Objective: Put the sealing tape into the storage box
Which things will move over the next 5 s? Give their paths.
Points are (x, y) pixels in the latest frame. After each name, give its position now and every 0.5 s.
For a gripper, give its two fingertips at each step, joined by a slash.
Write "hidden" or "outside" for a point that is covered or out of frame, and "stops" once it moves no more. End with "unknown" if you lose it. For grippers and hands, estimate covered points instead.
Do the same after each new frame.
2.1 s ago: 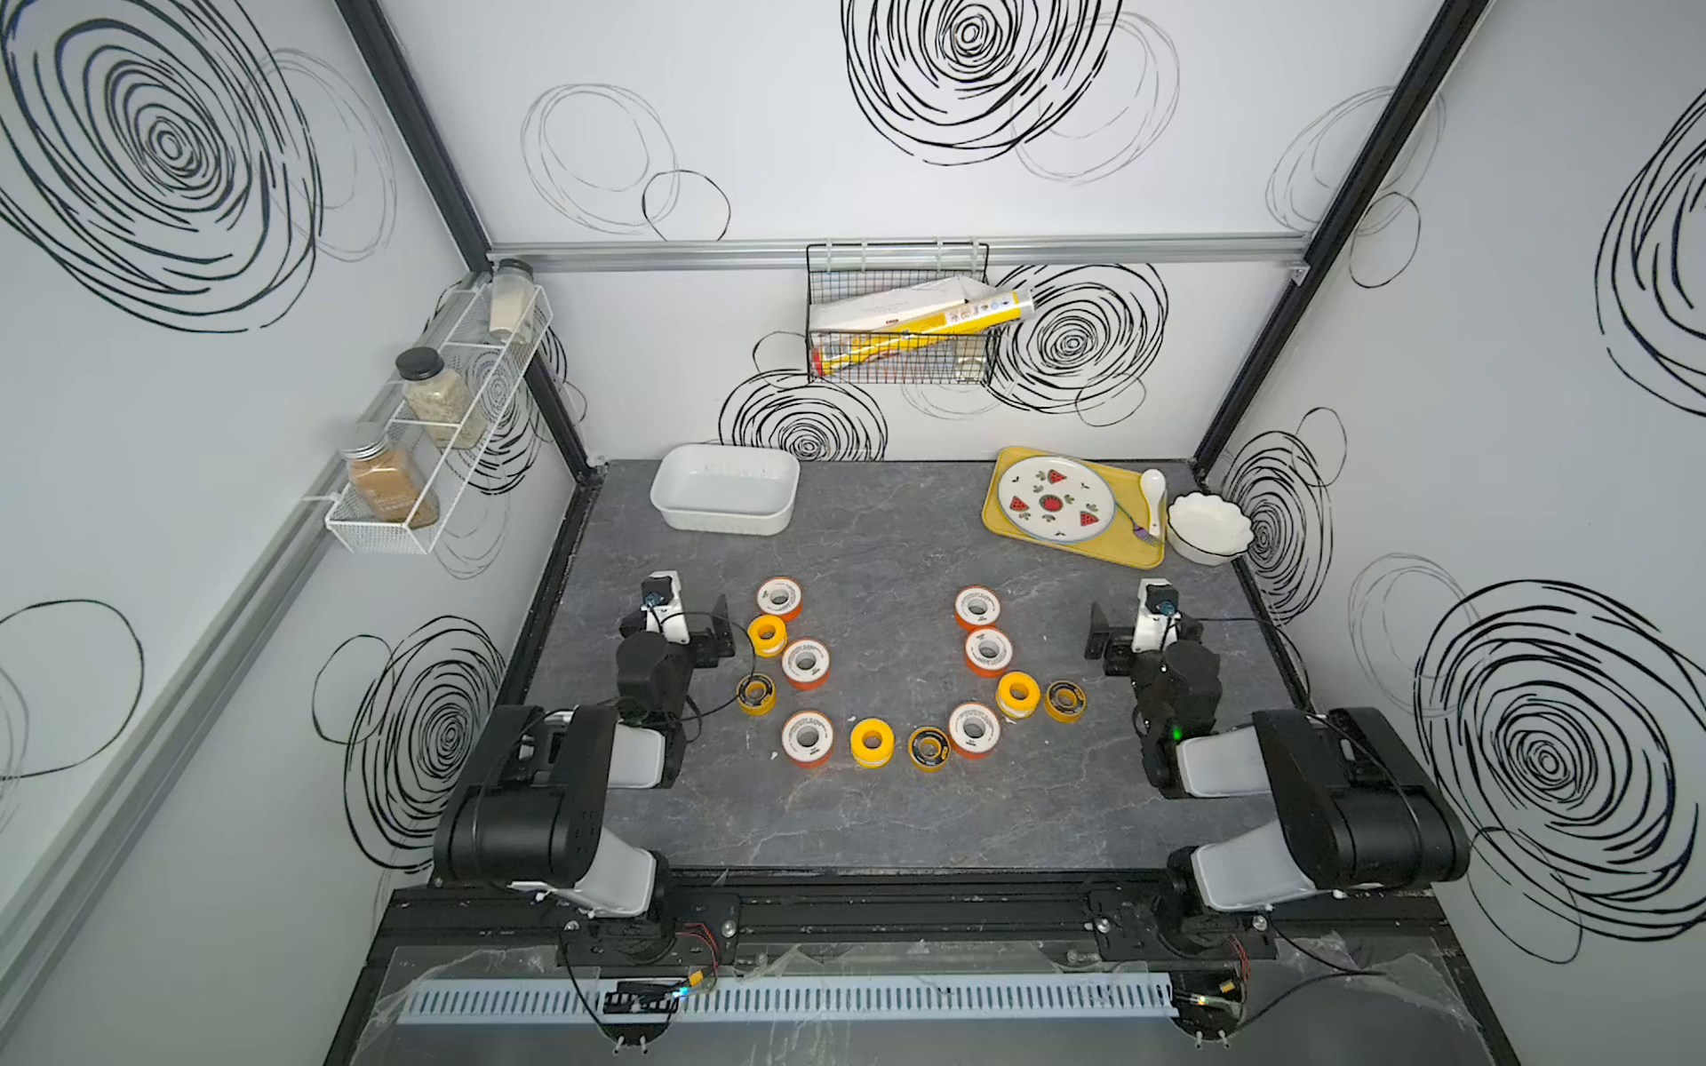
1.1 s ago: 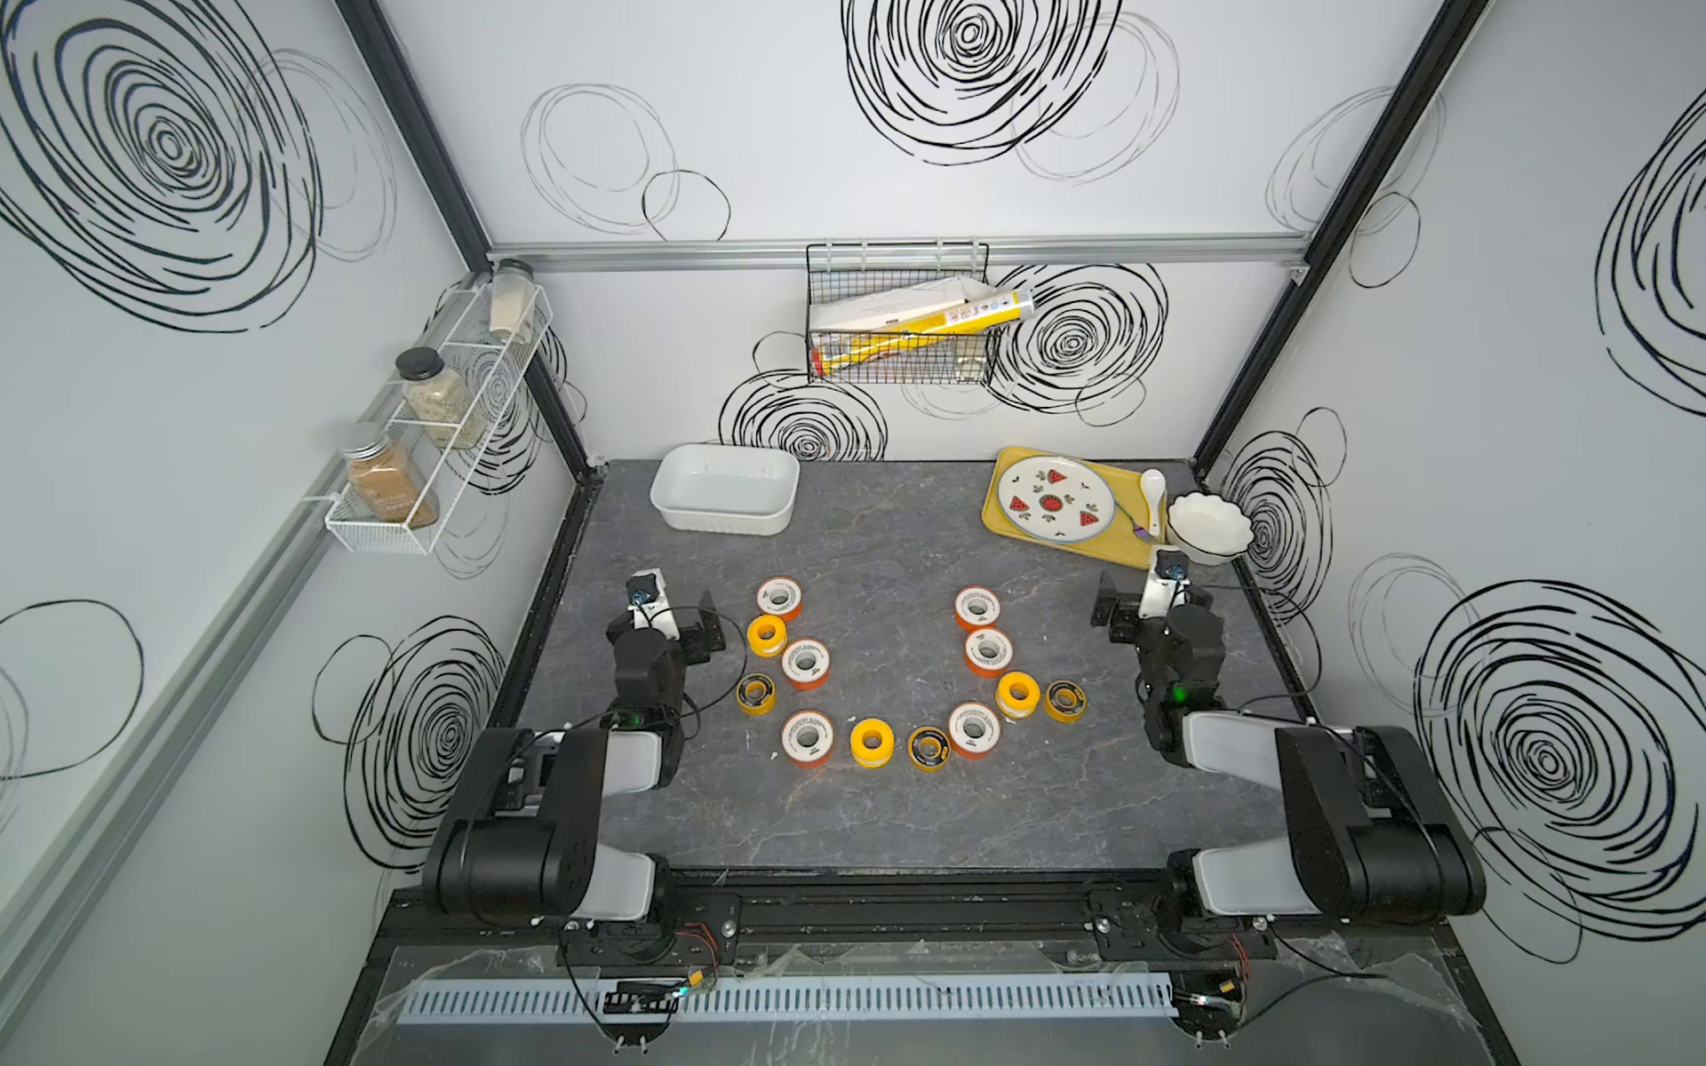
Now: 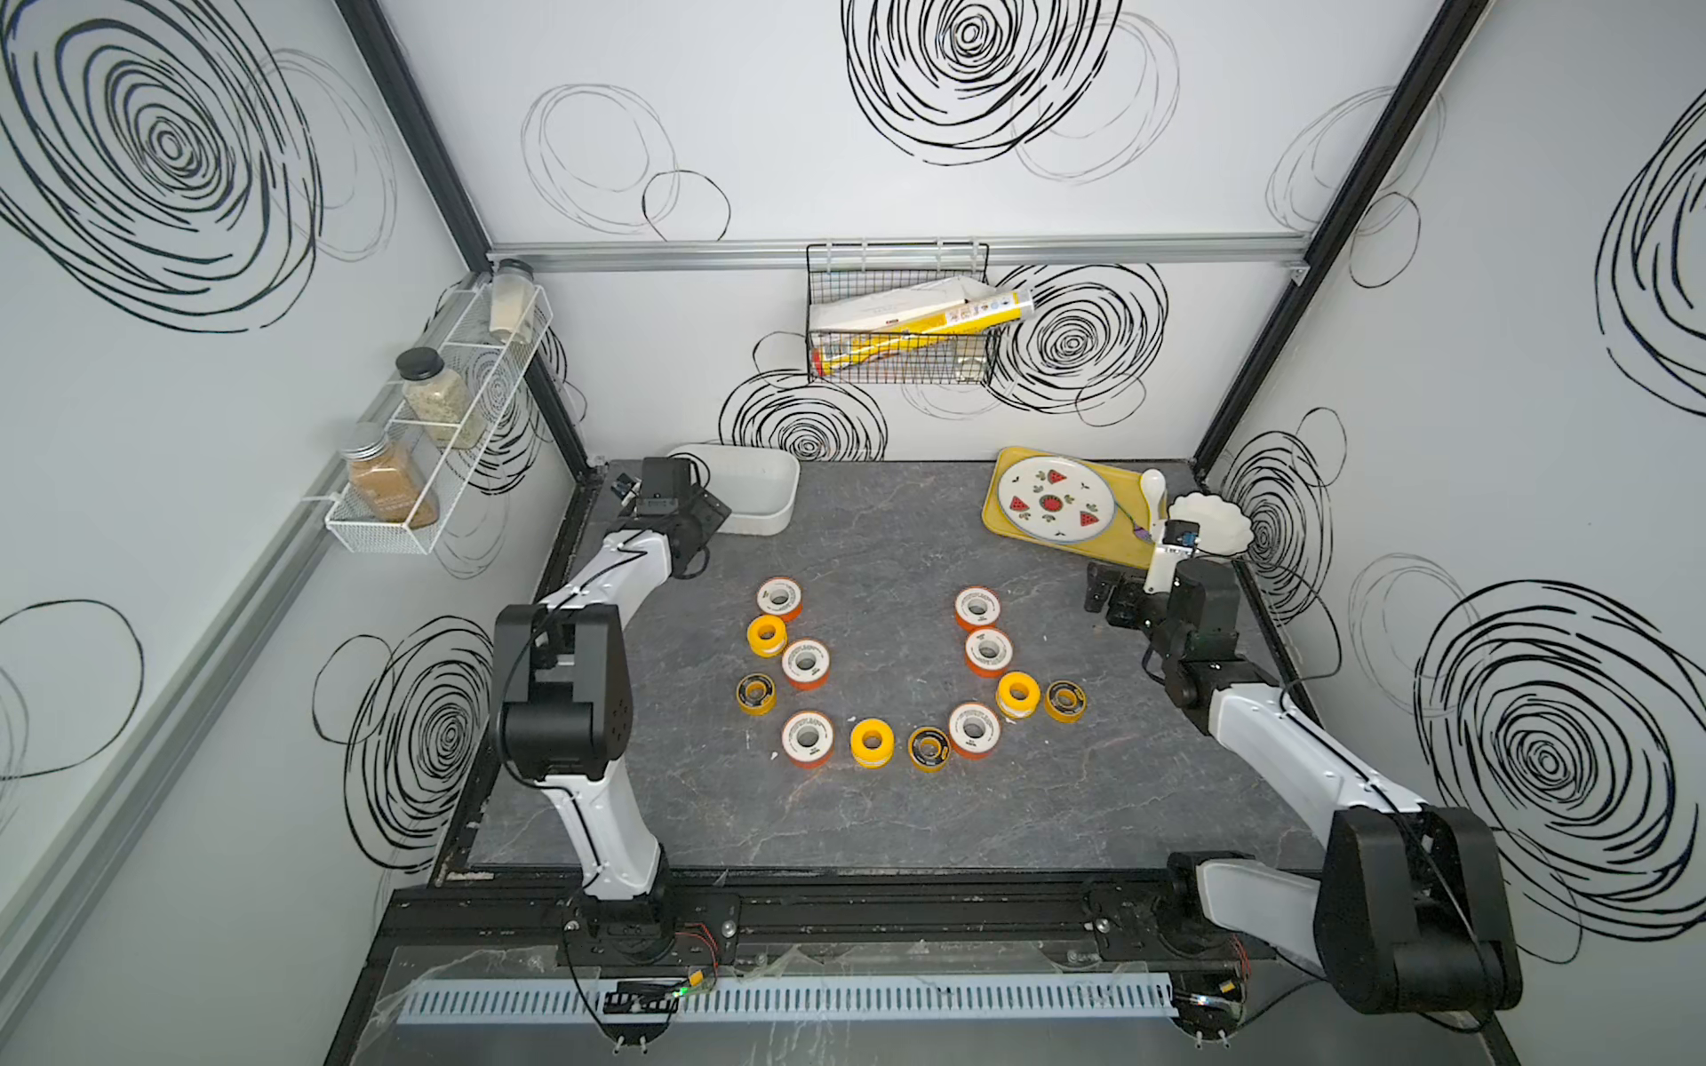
white storage box: (725, 488) (725, 488) (725, 488) (745, 488) (797, 508) (856, 533) (885, 566) (893, 602) stops
robot's left gripper: (682, 549)/(714, 508) (693, 540)/(721, 501) (704, 533)/(728, 501) (729, 526)/(742, 511) (790, 512)/(795, 508) (830, 540)/(836, 537) (841, 574)/(849, 573) (840, 605)/(849, 604) (832, 615)/(855, 613) (806, 585)/(834, 583) (736, 580)/(764, 575)
robot's right gripper: (1091, 566)/(1154, 577) (1082, 568)/(1143, 577) (1077, 569)/(1138, 578) (1073, 573)/(1132, 580) (1070, 575)/(1129, 582) (1068, 573)/(1126, 579) (1065, 575)/(1123, 581) (1062, 576)/(1119, 581) (1055, 583)/(1109, 587) (1023, 587)/(1062, 586) (978, 589)/(1001, 587)

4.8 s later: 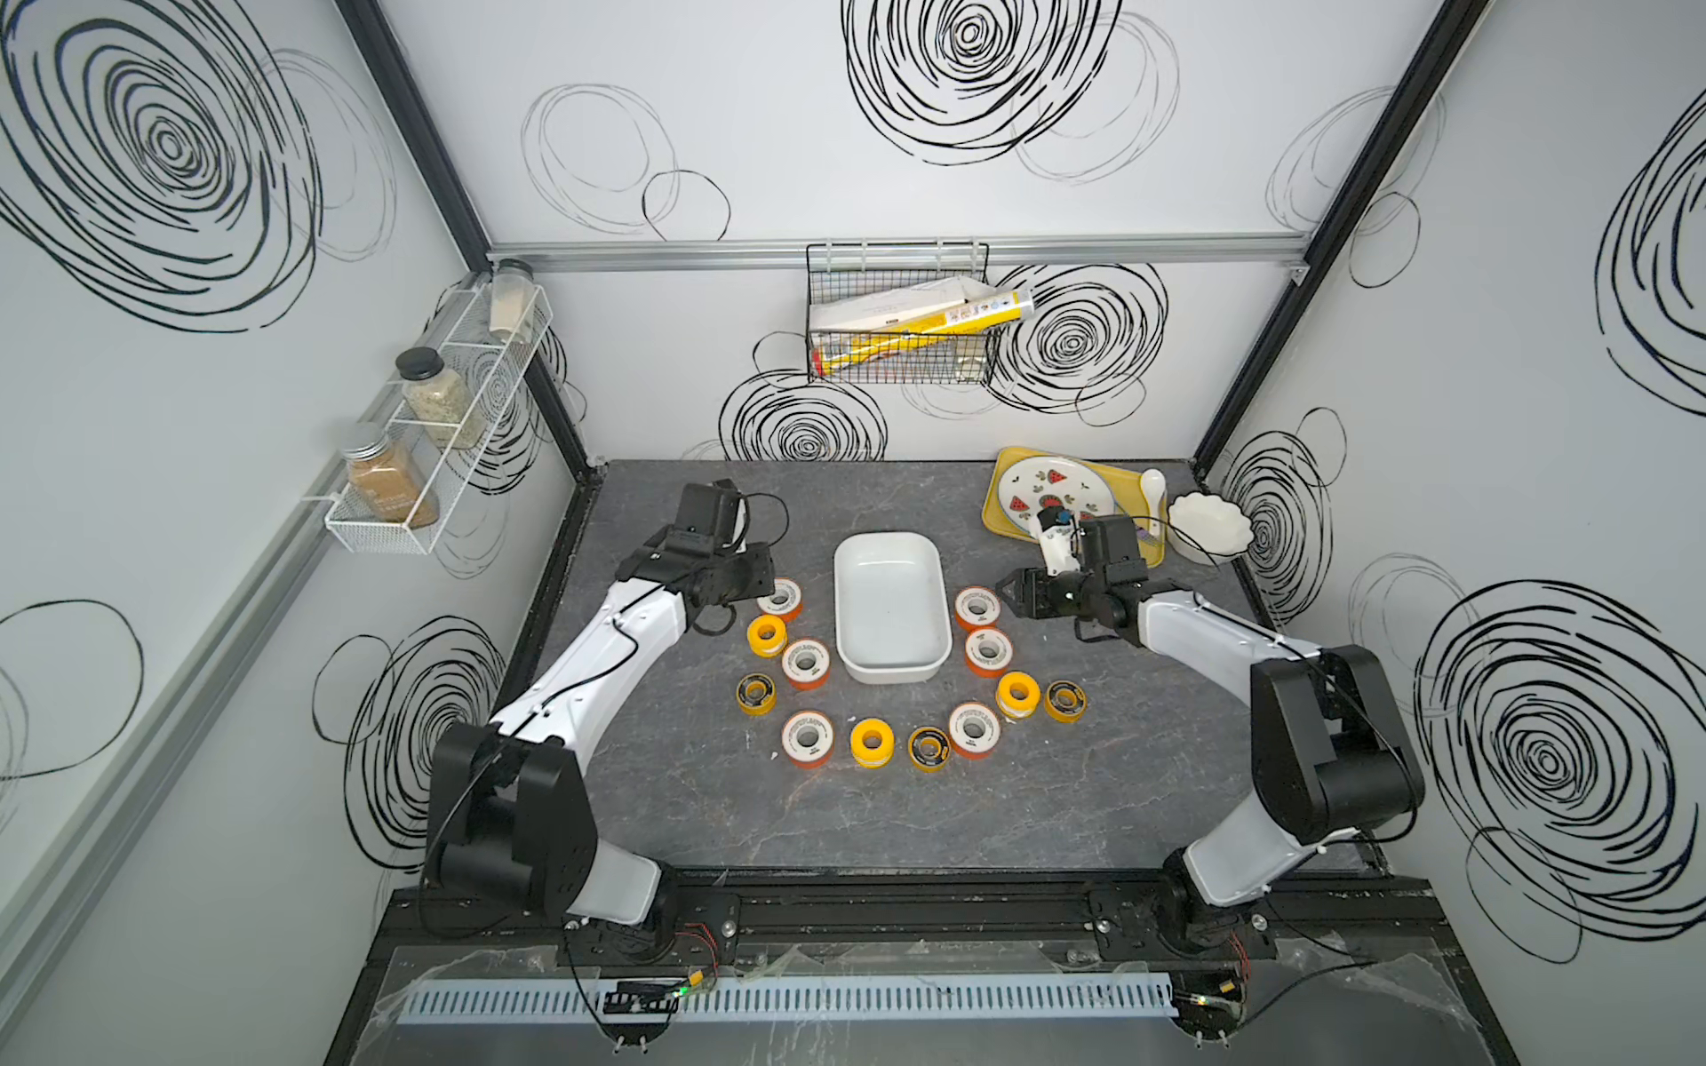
white and orange tape roll: (976, 608) (976, 608) (976, 608) (977, 608) (980, 608) (978, 600) (978, 575) (934, 558) (908, 561) stops
robot's left gripper: (746, 575)/(775, 570) (727, 573)/(755, 568) (714, 574)/(742, 567) stops
robot's right gripper: (995, 589)/(1025, 587) (956, 596)/(976, 594) (949, 599)/(970, 597) (955, 606)/(978, 603) (967, 610)/(989, 606) (970, 600)/(985, 597) (964, 577)/(978, 575) (919, 562)/(932, 559) (879, 560)/(891, 556) stops

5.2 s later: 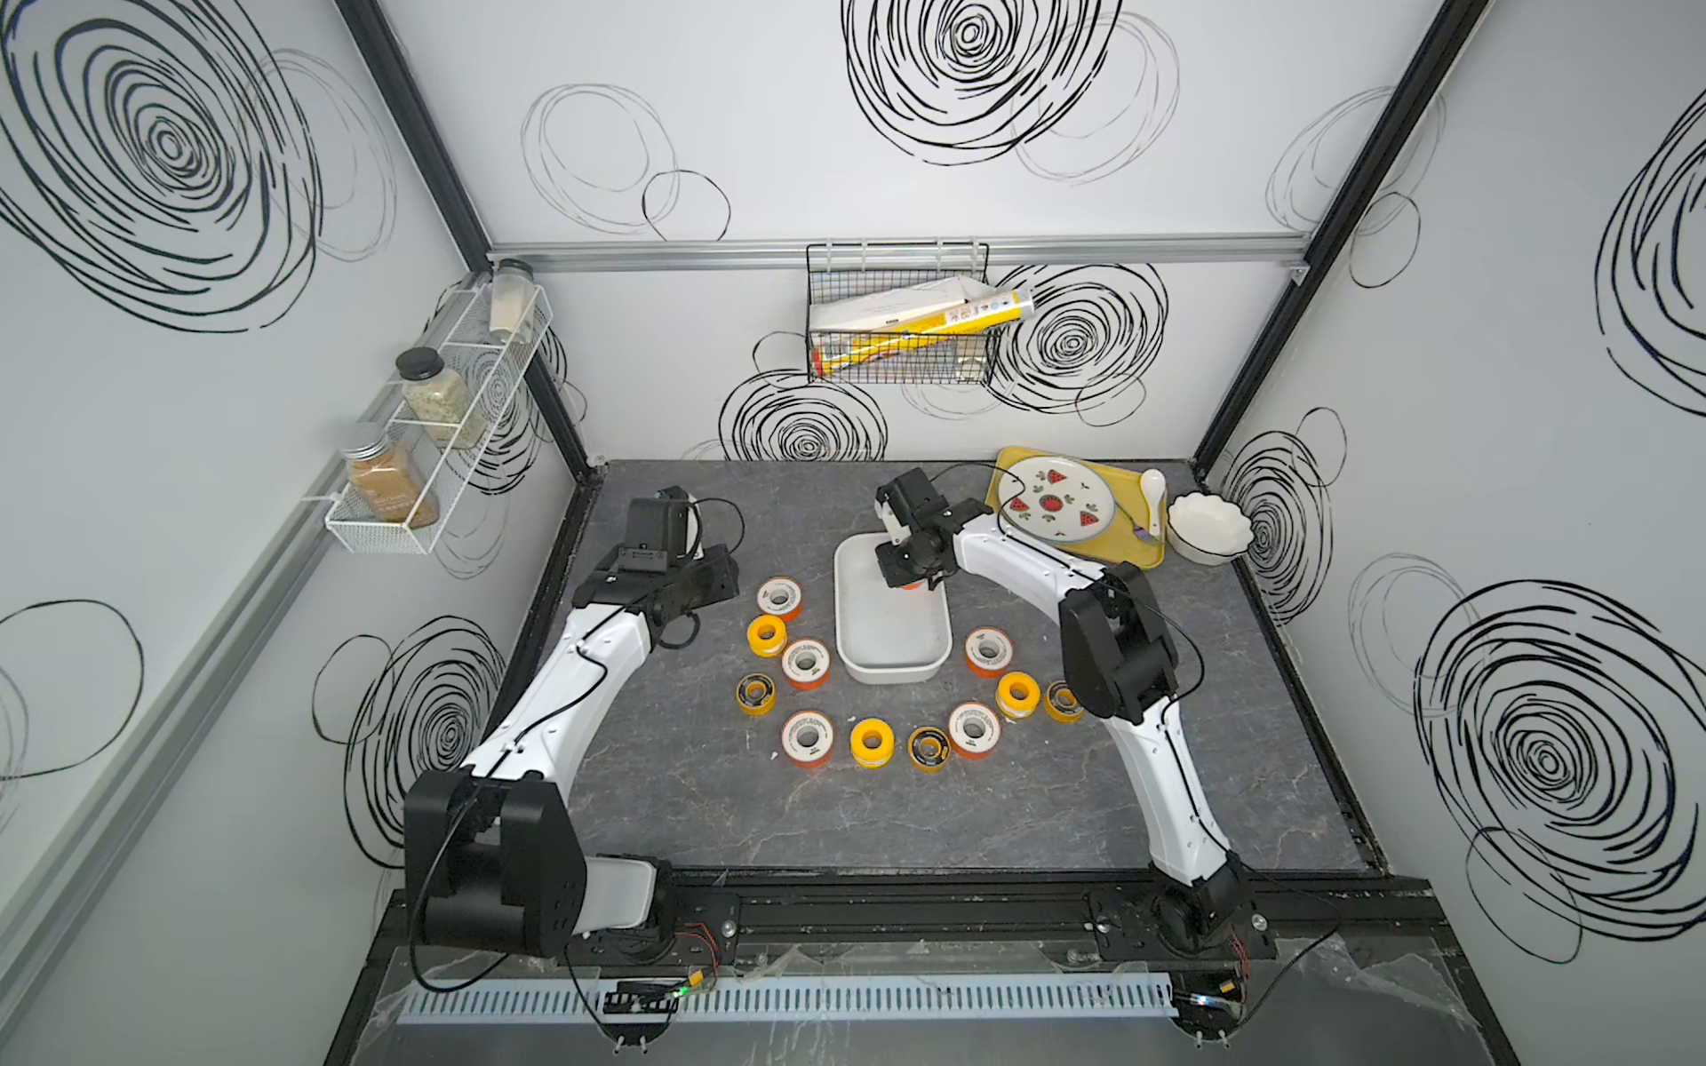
white and orange tape roll: (805, 664) (805, 664) (805, 664) (805, 664) (805, 664) (805, 664) (805, 664) (802, 666) (789, 653) (824, 600) (861, 609)
robot's left gripper: (708, 577)/(736, 569) (710, 579)/(738, 571) (714, 582)/(741, 574) (718, 586)/(746, 579) (749, 605)/(777, 601) (768, 651)/(797, 647) (773, 659)/(801, 656) (780, 667)/(802, 665) (763, 653)/(783, 651) (799, 598)/(818, 597) (843, 605)/(862, 606)
robot's right gripper: (890, 570)/(902, 566) (886, 570)/(908, 564) (897, 550)/(921, 545) (989, 559)/(1013, 560) (1015, 600)/(1041, 598) (1018, 608)/(1044, 605) (1019, 612)/(1044, 609) (1019, 613)/(1044, 610) (1008, 624)/(1032, 620) (968, 609)/(984, 609) (946, 595)/(958, 596)

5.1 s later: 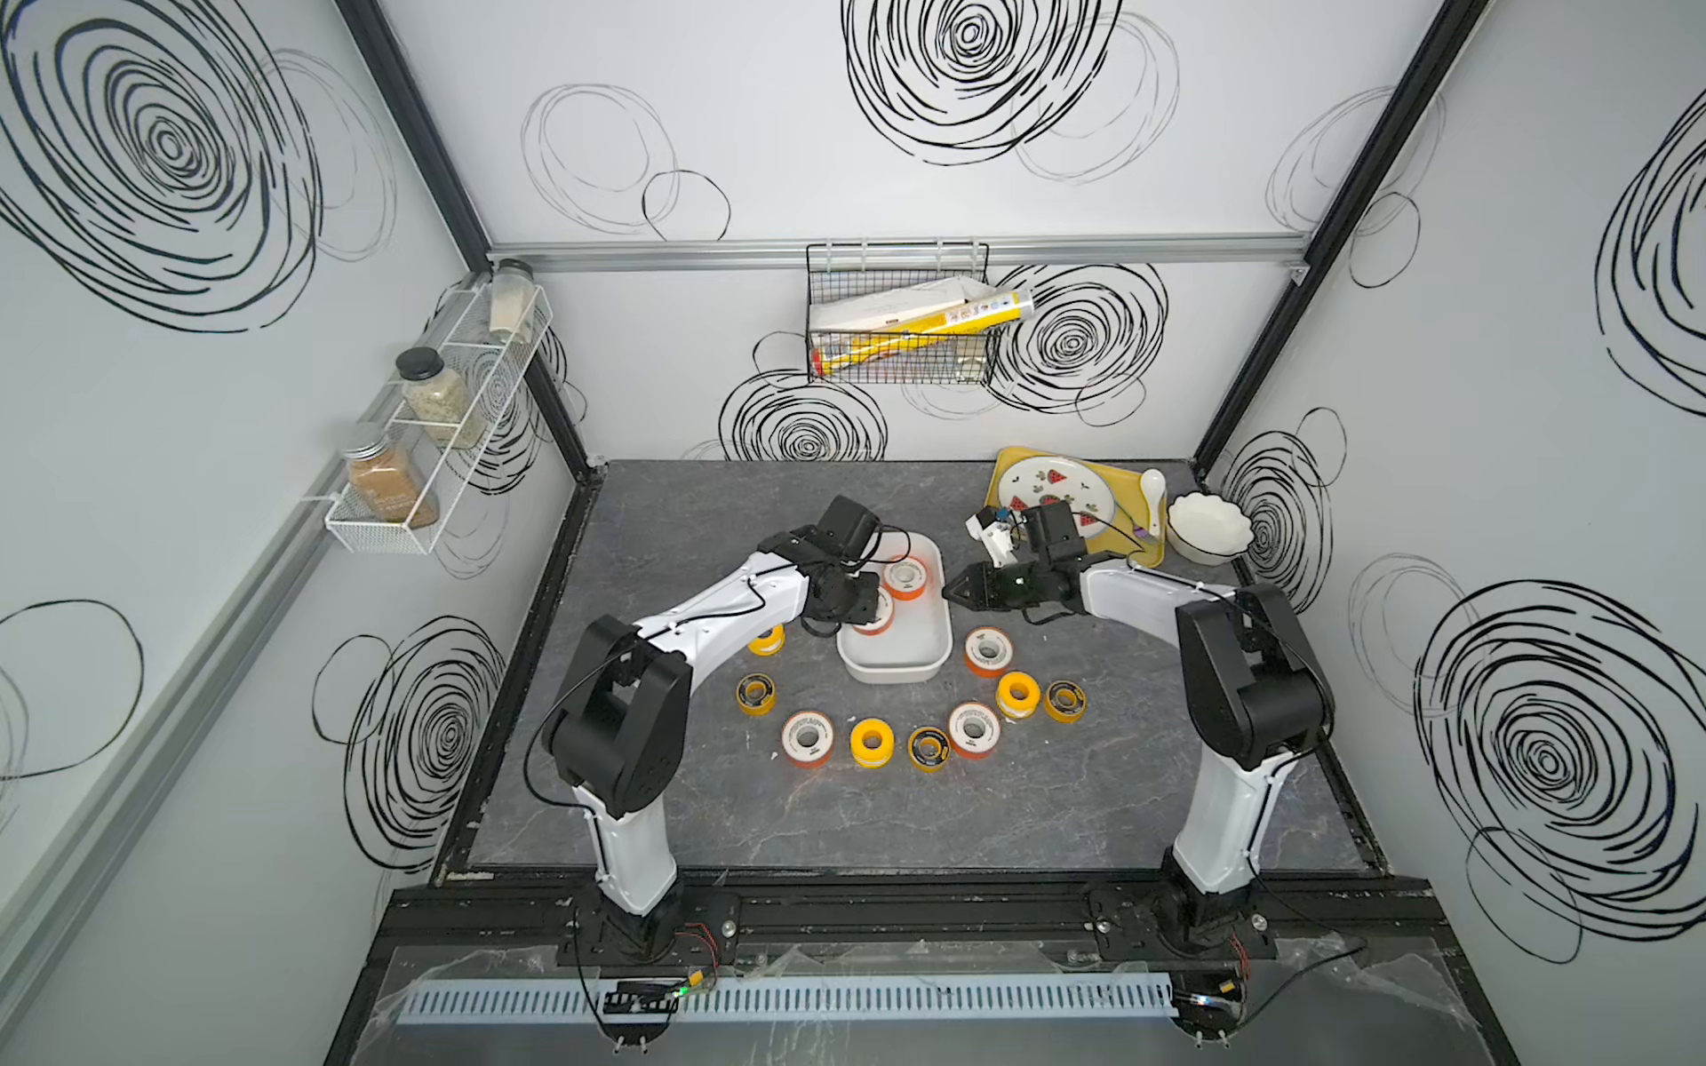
white and orange tape roll: (869, 610) (880, 621) (886, 623) (893, 625) (900, 627) (908, 629) stops
robot's left gripper: (846, 606)/(864, 607) (858, 616)/(876, 619) (864, 619)/(882, 622) (875, 617)/(893, 620) (884, 622)/(903, 626) (889, 623)/(911, 626) (894, 621)/(916, 624) (883, 602)/(918, 606) (790, 566)/(828, 566) (720, 577)/(759, 570) (706, 572)/(744, 563)
robot's right gripper: (942, 593)/(954, 594) (937, 578)/(946, 579) (937, 575)/(943, 576) (939, 584)/(946, 586) (938, 588)/(946, 590) (940, 588)/(949, 590) (943, 584)/(953, 585) (962, 560)/(978, 561) (987, 591)/(1005, 589) (987, 631)/(1007, 627) (973, 656)/(996, 650)

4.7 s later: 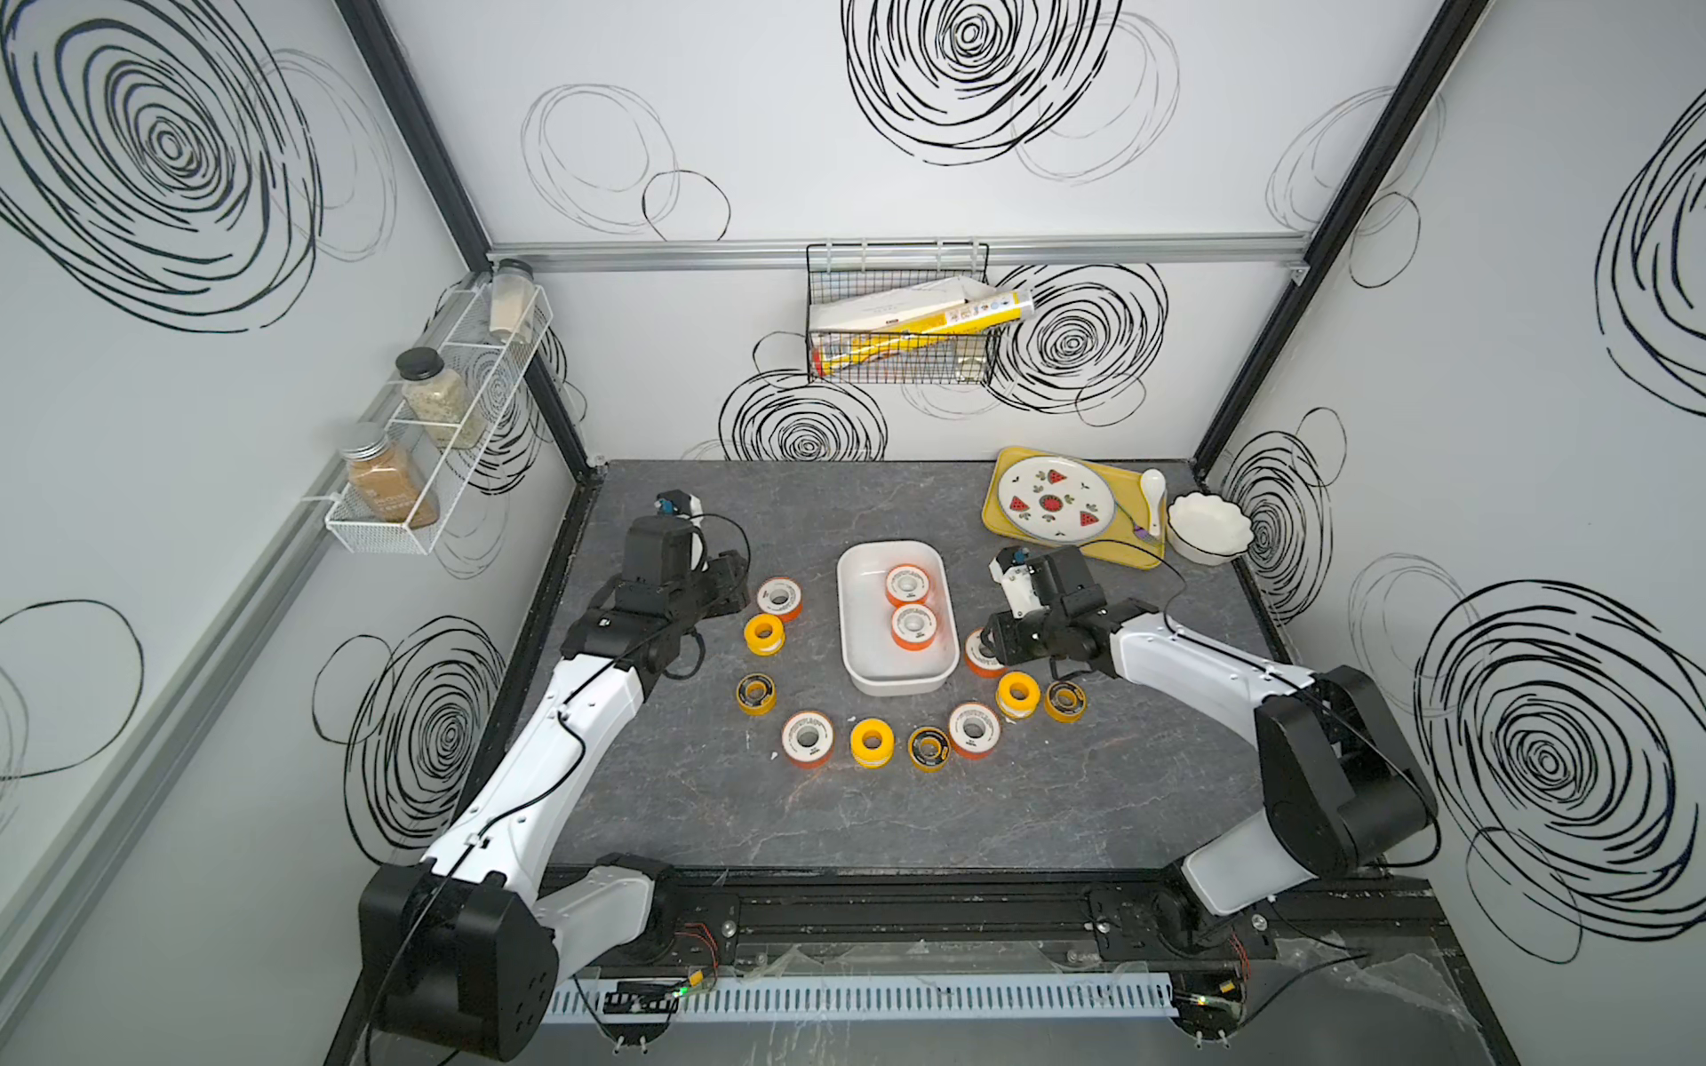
white and orange tape roll: (986, 653) (986, 653) (989, 653) (992, 646) (986, 628) (956, 616) (915, 636) (885, 654) (897, 656) (907, 660) (914, 664)
robot's right gripper: (981, 639)/(1001, 635) (968, 657)/(992, 650) (966, 659)/(989, 652) (975, 654)/(997, 647) (981, 629)/(996, 626) (933, 613)/(944, 609) (875, 640)/(885, 634) (870, 663)/(881, 656) (882, 672)/(893, 665) (890, 672)/(902, 663) (897, 675)/(914, 663)

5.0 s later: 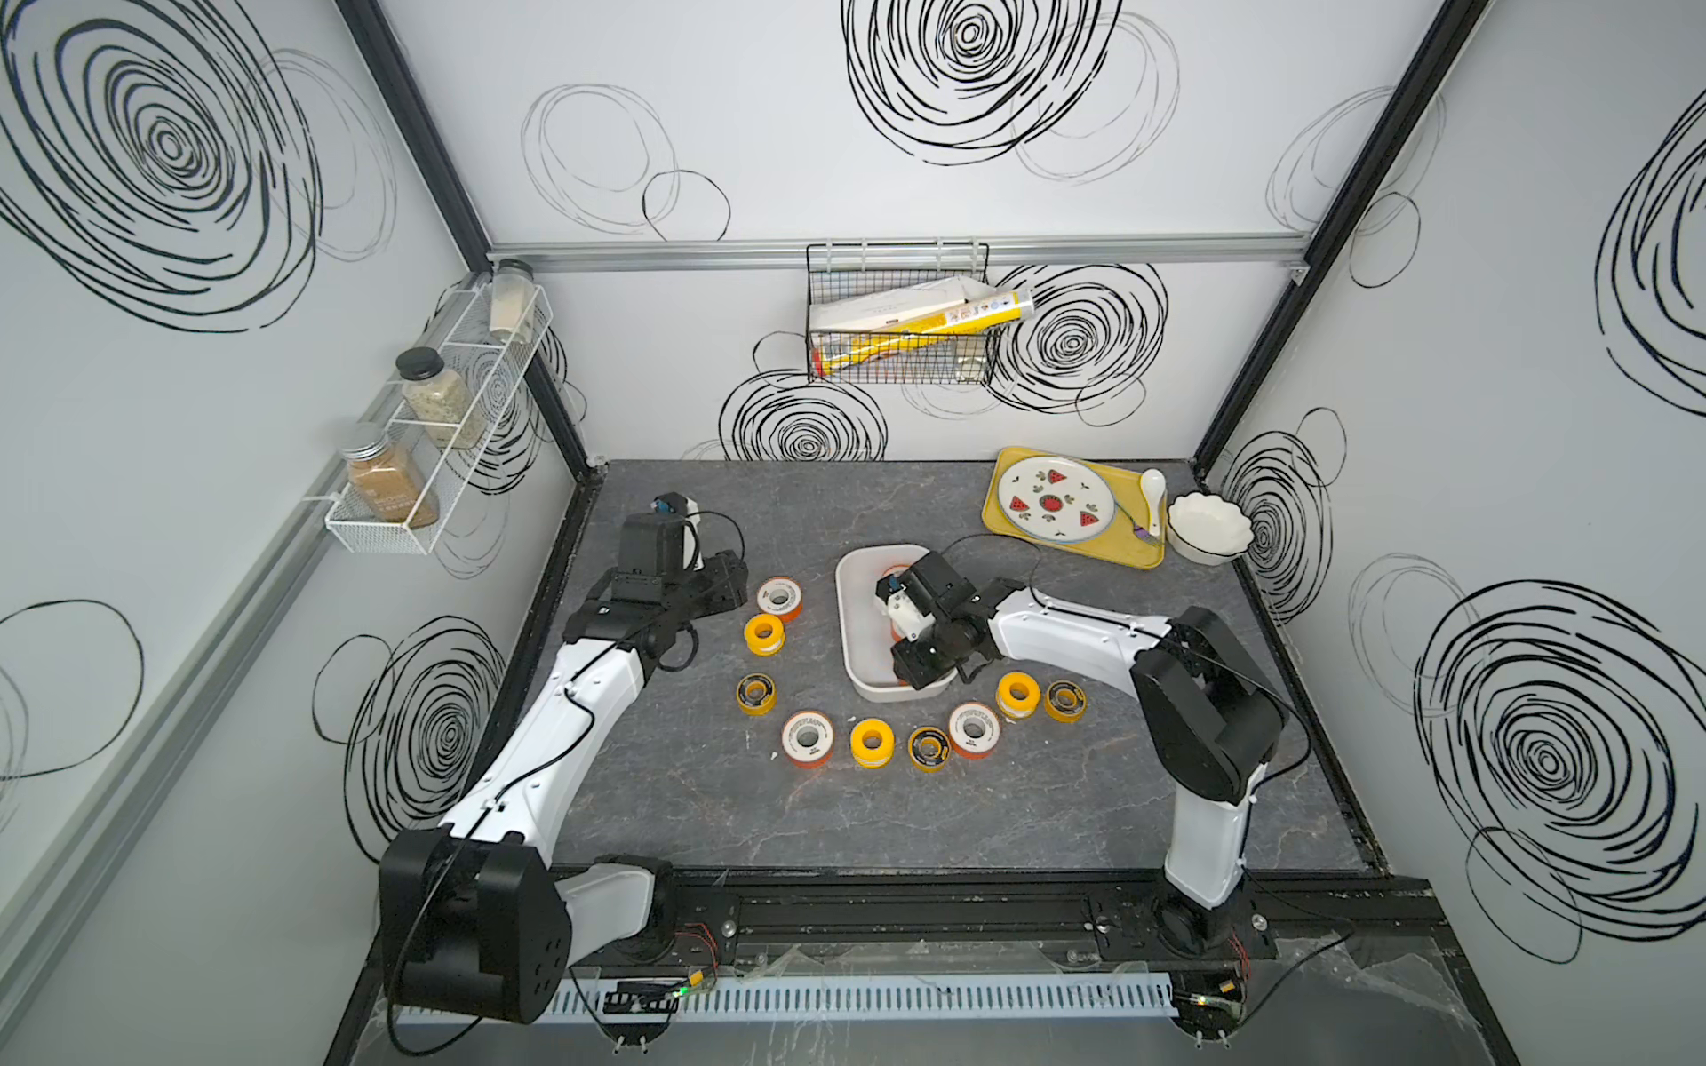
yellow and black tape roll: (754, 696) (754, 696) (754, 696) (754, 696) (754, 696) (754, 696) (754, 696) (754, 696) (754, 696) (754, 694) (775, 633)
robot's left gripper: (708, 579)/(745, 569) (708, 579)/(745, 569) (708, 579)/(745, 569) (708, 579)/(745, 569) (712, 591)/(748, 581) (721, 612)/(757, 602) (736, 635)/(787, 629) (726, 680)/(783, 674) (730, 692)/(776, 685) (734, 692)/(772, 687) (767, 614)/(805, 611)
robot's right gripper: (897, 675)/(914, 663) (902, 672)/(922, 659) (909, 666)/(931, 653) (917, 622)/(940, 614) (970, 601)/(992, 600) (958, 609)/(977, 607) (956, 613)/(975, 609) (955, 617)/(974, 613) (955, 617)/(973, 613) (950, 627)/(967, 623) (947, 634)/(957, 633)

